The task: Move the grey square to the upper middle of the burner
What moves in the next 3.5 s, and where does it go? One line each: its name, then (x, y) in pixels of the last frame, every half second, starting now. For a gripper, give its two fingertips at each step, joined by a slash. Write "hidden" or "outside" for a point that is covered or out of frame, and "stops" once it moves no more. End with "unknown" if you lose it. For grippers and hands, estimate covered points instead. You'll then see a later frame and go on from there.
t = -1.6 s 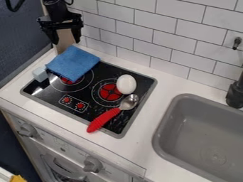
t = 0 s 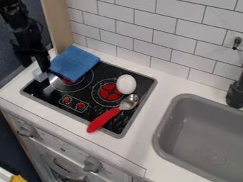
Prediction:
light grey cube: (40, 74) (39, 74) (37, 74) (36, 65) (51, 52) (76, 54) (90, 61) (101, 67)
black robot gripper: (26, 67)/(44, 72) (29, 74)/(44, 79) (29, 77)/(42, 81) (28, 69)/(42, 72) (44, 57)/(59, 59) (69, 58)/(83, 60) (82, 65)/(96, 68) (93, 70)/(107, 74)

